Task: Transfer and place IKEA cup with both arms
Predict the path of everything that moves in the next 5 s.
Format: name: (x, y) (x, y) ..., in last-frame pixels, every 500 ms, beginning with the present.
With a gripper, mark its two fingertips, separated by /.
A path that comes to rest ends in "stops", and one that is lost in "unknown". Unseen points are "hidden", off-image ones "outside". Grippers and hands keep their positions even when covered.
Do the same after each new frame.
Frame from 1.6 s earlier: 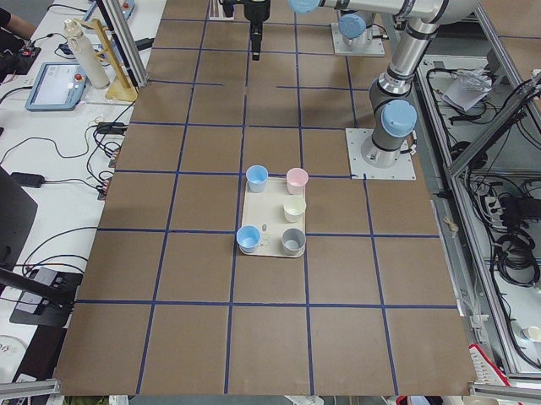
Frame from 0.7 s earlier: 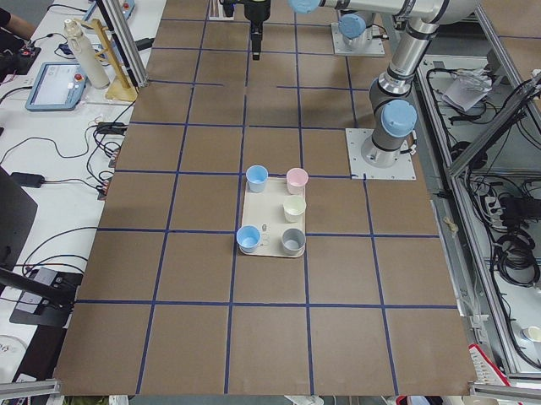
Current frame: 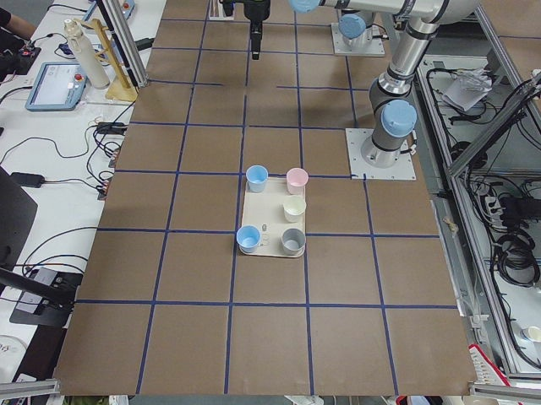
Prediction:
robot's left gripper: (255, 59)/(256, 41) (256, 59)/(256, 42) (257, 60)/(258, 42) (265, 60)/(266, 37) (266, 60)/(265, 32) (263, 55)/(259, 29) (262, 42)/(256, 18) (262, 36)/(255, 12) (264, 23)/outside (261, 23)/outside (259, 26)/(254, 2)
robot's right gripper: outside outside outside outside (254, 5)/(257, 5) outside/(258, 2) outside/(260, 1) outside/(259, 2) stops

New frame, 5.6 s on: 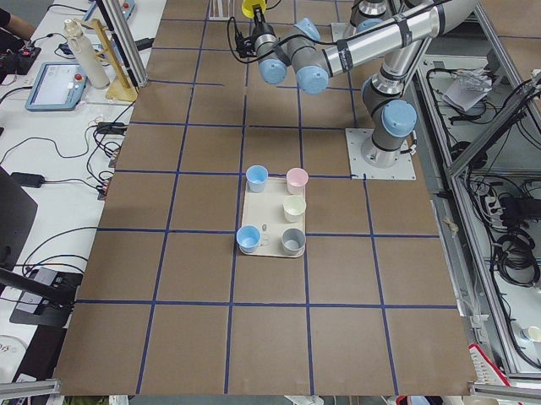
yellow plastic cup: (253, 7) (255, 5) (257, 4) (261, 6) (265, 8) (262, 54) (259, 96) (257, 136) (255, 159) (254, 180) (253, 200)
robot's left gripper: (258, 20)/(255, 5) (258, 11)/(257, 9) (259, 9)/(258, 7) (259, 9)/(259, 8) (266, 18)/(266, 17) (264, 64)/(264, 63) (260, 98)/(260, 97) (255, 141)/(255, 140) (252, 188)/(252, 187) (249, 208)/(250, 207) (250, 210)/(251, 209)
robot's right gripper: outside/(259, 6) outside/(259, 6) outside/(259, 7) outside outside outside outside outside outside stops

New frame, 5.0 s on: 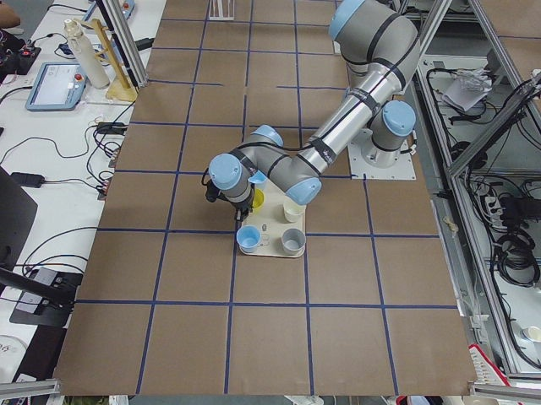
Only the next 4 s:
robot's left gripper: (250, 210)/(251, 209) (252, 210)/(253, 209) (253, 211)/(253, 210) (253, 211)/(254, 210) (251, 215)/(254, 207) (241, 199)/(249, 177) (244, 126)/(248, 105) (264, 73)/(265, 55) (260, 60)/(260, 43)

